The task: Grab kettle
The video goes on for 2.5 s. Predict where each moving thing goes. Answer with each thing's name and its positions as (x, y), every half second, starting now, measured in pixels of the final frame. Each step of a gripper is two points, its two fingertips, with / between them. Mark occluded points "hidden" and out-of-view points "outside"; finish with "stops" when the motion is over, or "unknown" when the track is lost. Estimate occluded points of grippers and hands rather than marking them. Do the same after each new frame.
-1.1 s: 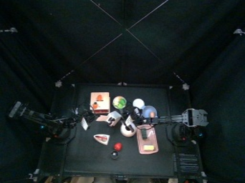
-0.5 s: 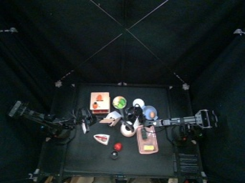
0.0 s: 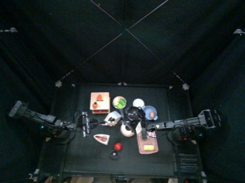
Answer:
toy knife with black handle: (105, 124) (108, 128) stops
robot's left gripper: (100, 122)/(100, 127) (100, 126)/(100, 132) stops
robot's right gripper: (128, 124)/(129, 123) (130, 120)/(131, 119) (132, 122)/(134, 121) (129, 130)/(135, 124) (127, 130)/(133, 125) (126, 129)/(132, 124)

